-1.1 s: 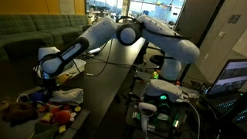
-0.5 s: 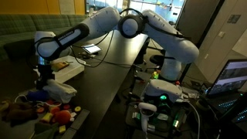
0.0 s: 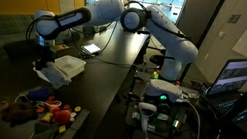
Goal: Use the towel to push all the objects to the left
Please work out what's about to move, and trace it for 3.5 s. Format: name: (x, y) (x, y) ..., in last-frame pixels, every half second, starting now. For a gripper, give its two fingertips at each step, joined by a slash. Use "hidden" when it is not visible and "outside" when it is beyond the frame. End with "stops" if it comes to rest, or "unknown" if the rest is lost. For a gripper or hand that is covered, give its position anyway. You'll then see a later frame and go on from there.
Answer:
white towel: (55, 75) (58, 63) (62, 63) (61, 72) stops
gripper: (47, 71)/(46, 72) (50, 56)/(49, 57) (57, 54)/(54, 55) (61, 53)/(54, 54) (65, 49)/(56, 50) (66, 47)/(56, 47) (73, 52)/(63, 50) (79, 55)/(70, 55)

